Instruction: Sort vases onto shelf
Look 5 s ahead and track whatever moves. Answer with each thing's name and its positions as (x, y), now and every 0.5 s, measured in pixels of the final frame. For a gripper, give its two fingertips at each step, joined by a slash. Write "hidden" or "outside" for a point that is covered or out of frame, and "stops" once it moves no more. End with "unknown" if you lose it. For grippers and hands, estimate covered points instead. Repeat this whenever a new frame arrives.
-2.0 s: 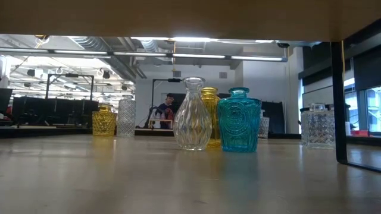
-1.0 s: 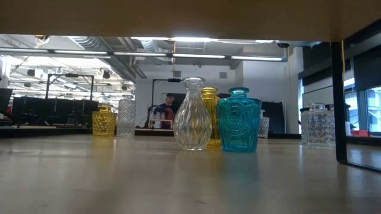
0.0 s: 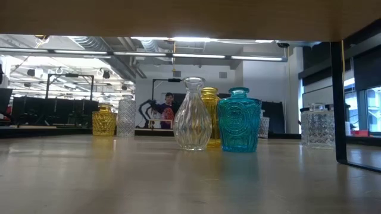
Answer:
square clear glass vase: (318, 127) (318, 127) (318, 127) (318, 127) (318, 127) (318, 127) (318, 127) (312, 128) (295, 132) (285, 135) (285, 135)
right gripper: outside outside outside (279, 77)/(283, 79) (293, 86)/(300, 89) (303, 92)/(312, 94) (312, 104)/(318, 104) (316, 110)/(318, 110) outside outside outside

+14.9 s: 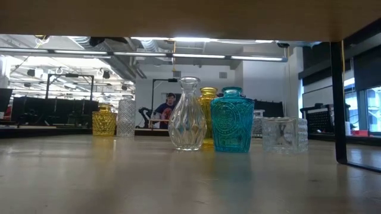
short yellow glass vase: (104, 121) (104, 121) (104, 121) (103, 121) (97, 119) (77, 109) hidden hidden hidden hidden hidden
left gripper: (125, 43)/(128, 42) (109, 62)/(114, 55) (93, 95)/(102, 92) (94, 103)/(102, 101) (91, 107)/(98, 106) (73, 95)/(79, 95) outside outside outside outside outside

